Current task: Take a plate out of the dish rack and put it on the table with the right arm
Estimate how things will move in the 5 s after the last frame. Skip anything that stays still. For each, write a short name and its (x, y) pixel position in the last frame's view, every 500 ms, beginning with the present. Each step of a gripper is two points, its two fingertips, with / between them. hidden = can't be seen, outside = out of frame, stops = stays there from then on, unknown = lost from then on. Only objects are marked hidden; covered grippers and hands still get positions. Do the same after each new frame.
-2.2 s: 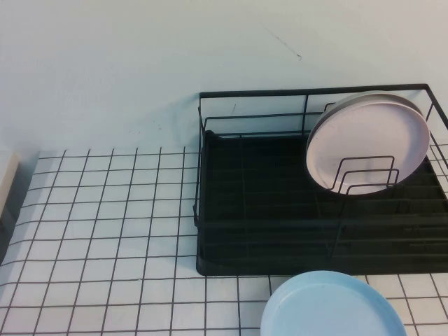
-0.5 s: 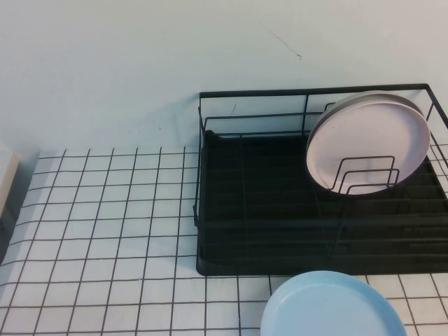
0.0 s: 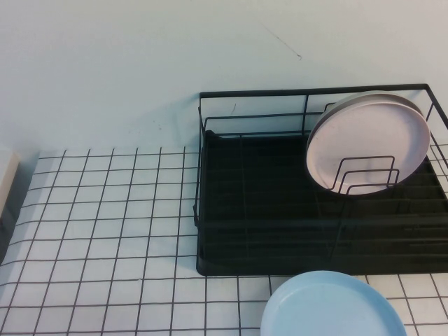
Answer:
pale pink plate: (368, 148) (368, 148) (368, 148) (368, 148) (366, 149) (367, 160) (379, 203) (381, 252) (347, 314) (340, 322) (335, 331)
right gripper: outside outside outside (400, 126)/(410, 93) (377, 128)/(386, 100) (381, 128)/(387, 118) (412, 163)/(416, 163) (425, 209)/(428, 218) (381, 289)/(384, 297) (377, 289)/(382, 298) (409, 224)/(413, 236)

